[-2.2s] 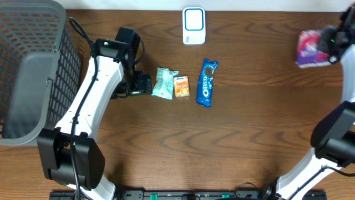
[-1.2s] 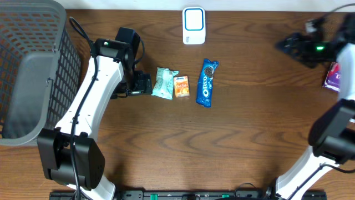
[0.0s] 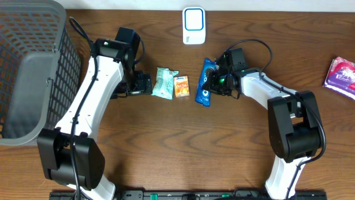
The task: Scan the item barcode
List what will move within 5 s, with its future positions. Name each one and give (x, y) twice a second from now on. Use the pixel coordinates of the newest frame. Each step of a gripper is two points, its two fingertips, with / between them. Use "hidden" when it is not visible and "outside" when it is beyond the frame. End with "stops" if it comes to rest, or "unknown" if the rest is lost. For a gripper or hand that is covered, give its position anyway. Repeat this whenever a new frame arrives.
blue Oreo pack: (206, 82) (199, 62) (192, 41) (188, 30) (220, 30) (277, 40) (305, 72) (310, 78) stops
small orange tissue pack: (181, 86) (181, 86) (181, 86) (181, 86) (181, 86) (181, 86) (181, 86) (181, 86) (181, 86) (180, 86) (193, 72)
right gripper: (203, 87)/(208, 72) (197, 59)/(198, 53) (191, 37)/(191, 33) (187, 26)/(187, 21) (219, 26)/(219, 22) (273, 33)/(275, 27) (287, 57)/(293, 44) (226, 67)/(232, 54) (190, 76)/(195, 63) (183, 86)/(188, 74) (194, 77)/(196, 69)

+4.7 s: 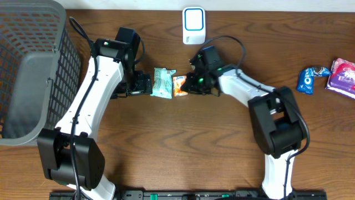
small orange tissue pack: (180, 86) (199, 65) (200, 44) hidden hidden hidden (322, 59) hidden (319, 57) stops
mint green packet: (163, 83) (163, 83) (163, 83) (163, 83) (163, 83) (163, 83) (163, 83) (163, 83) (163, 83) (170, 83) (179, 83)
right gripper: (181, 89)/(186, 77) (200, 70)/(201, 65) (201, 49)/(201, 46) (199, 24)/(201, 21) (199, 15)/(202, 13) (237, 21)/(242, 20) (301, 52)/(307, 50) (278, 58)/(267, 47) (197, 67)/(196, 54) (178, 75)/(182, 64) (184, 81)/(187, 74)

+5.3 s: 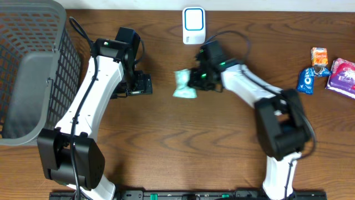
mint green packet: (185, 83) (202, 87) (219, 90) (236, 93) (237, 92) (211, 80) (215, 83) (217, 85) (212, 75) (205, 56) (199, 29)
right gripper: (188, 84)/(190, 80) (202, 88)/(204, 84) (215, 91)/(218, 87) (229, 94)/(232, 91) (231, 93)/(235, 91) (209, 83)/(211, 80) (232, 89)/(222, 77) (224, 84)/(222, 77) (213, 74)/(214, 70) (203, 57)/(204, 54) (197, 32)/(197, 29)

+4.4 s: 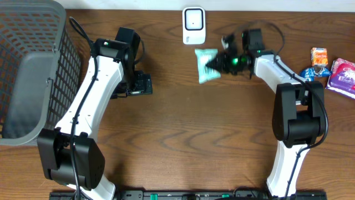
mint green packet: (207, 66) (199, 31) (226, 27) (270, 38) (279, 54) (284, 63) stops
right gripper: (206, 66)/(207, 63) (197, 34)/(197, 31) (225, 31)/(226, 27) (275, 42)/(276, 38) (295, 62)/(297, 57) (294, 102)/(291, 91) (275, 147)/(263, 130) (269, 152)/(258, 132) (256, 154)/(250, 127) (243, 120)/(274, 108) (248, 115)/(280, 108)

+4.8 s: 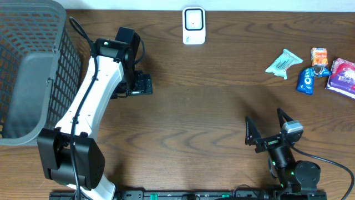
left gripper: (114, 91)/(146, 87) (114, 91)/(146, 87) (114, 91)/(146, 87) (114, 91)/(146, 87) (114, 91)/(146, 87) (114, 91)/(146, 87) (113, 92)/(146, 88) (106, 113)/(139, 109) (102, 125)/(135, 125) (103, 114)/(133, 116) (96, 112)/(128, 113)
right gripper: (247, 117)/(278, 108) (251, 113)/(282, 109) (251, 115)/(285, 111) stops

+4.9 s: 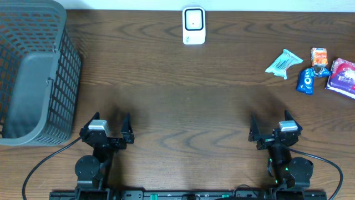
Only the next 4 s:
left gripper: (98, 112)/(129, 113) (91, 113)/(123, 113) (87, 113)/(119, 113) (90, 112)/(122, 113) stops

